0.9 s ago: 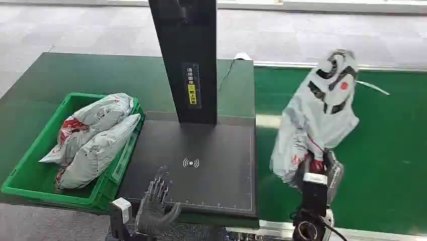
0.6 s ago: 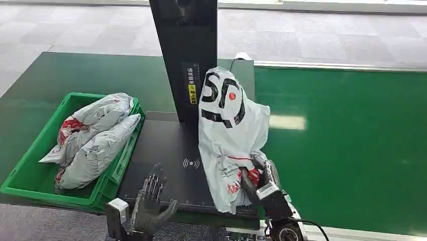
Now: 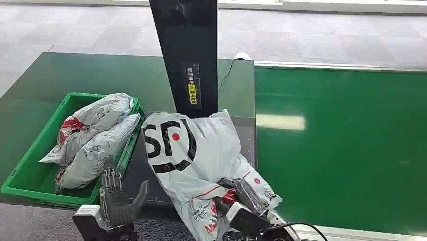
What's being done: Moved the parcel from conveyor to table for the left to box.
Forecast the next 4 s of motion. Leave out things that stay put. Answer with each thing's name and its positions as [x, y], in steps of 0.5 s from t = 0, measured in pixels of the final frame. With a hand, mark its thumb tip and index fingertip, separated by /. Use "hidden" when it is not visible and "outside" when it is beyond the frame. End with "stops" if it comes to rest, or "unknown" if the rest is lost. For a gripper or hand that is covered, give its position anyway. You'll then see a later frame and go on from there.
white plastic parcel with black SF logo: [204, 170] [206, 172] [202, 174] [203, 173] [200, 169] [181, 161] [126, 138] [74, 121] [71, 132]
left robot hand: [145, 182]/[120, 171] [123, 178]/[93, 169] [194, 213]/[175, 163] [204, 214]/[193, 176] [201, 211]/[197, 186] [169, 198]/[161, 183] [105, 187]/[87, 179] [56, 174]/[31, 171] [70, 157]/[50, 155]
right robot hand: [216, 199]/[221, 181] [213, 201]/[223, 156] [228, 180]/[245, 145] [237, 180]/[256, 143] [243, 179]/[264, 142] [247, 177]/[268, 143] [249, 175]/[271, 142] [247, 174]/[269, 141] [245, 176]/[268, 143]

